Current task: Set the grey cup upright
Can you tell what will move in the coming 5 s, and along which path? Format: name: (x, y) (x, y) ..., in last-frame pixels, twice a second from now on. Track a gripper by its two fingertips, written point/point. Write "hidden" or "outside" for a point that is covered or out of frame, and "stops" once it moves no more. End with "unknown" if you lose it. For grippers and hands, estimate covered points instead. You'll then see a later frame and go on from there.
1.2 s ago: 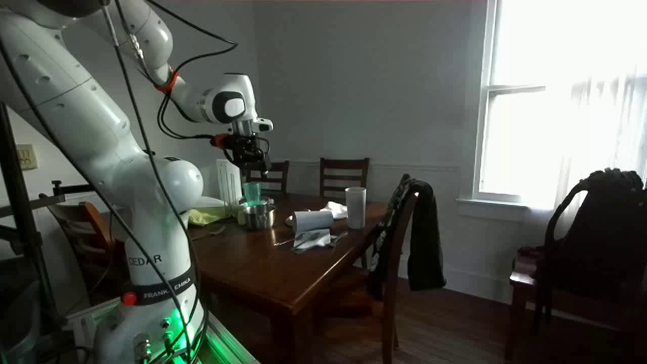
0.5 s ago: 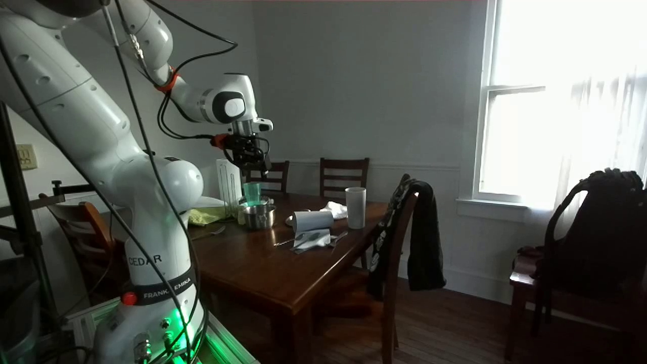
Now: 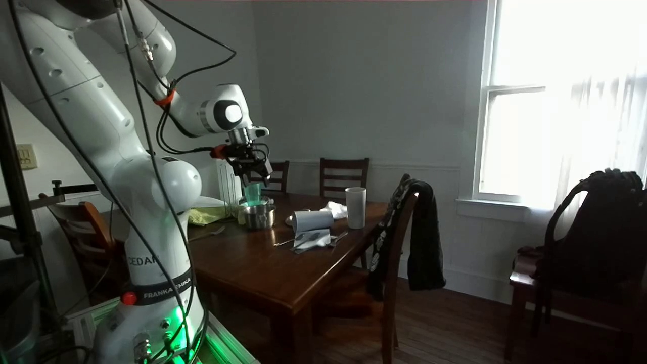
grey cup: (313, 220) (313, 220) (313, 220) (313, 220) (313, 220) (313, 220) (313, 220) (313, 220) (313, 219) (312, 210) (310, 200)
gripper: (267, 186)/(249, 186) (281, 192)/(263, 200) (283, 194)/(267, 206) (292, 196)/(277, 209) (302, 205)/(287, 218) (303, 206)/(289, 219) (307, 203)/(293, 216) (308, 208)/(296, 219) (307, 211)/(302, 217) (308, 204)/(307, 205) (308, 189)/(307, 191)

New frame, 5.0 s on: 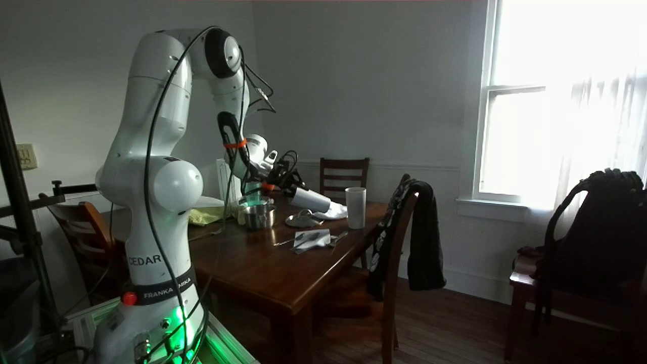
grey cup: (310, 200) (288, 196) (266, 191) (244, 187) (226, 193) (221, 206) (229, 216) (237, 217) stops
gripper: (308, 189)/(307, 191) (299, 178)/(298, 180) (271, 183)/(269, 183) (253, 175)/(252, 176) (233, 184)/(232, 184) (230, 196)/(228, 196) (239, 208)/(237, 208) (246, 206)/(236, 207) (247, 195)/(227, 197) (247, 176)/(226, 179) (247, 155)/(224, 157)

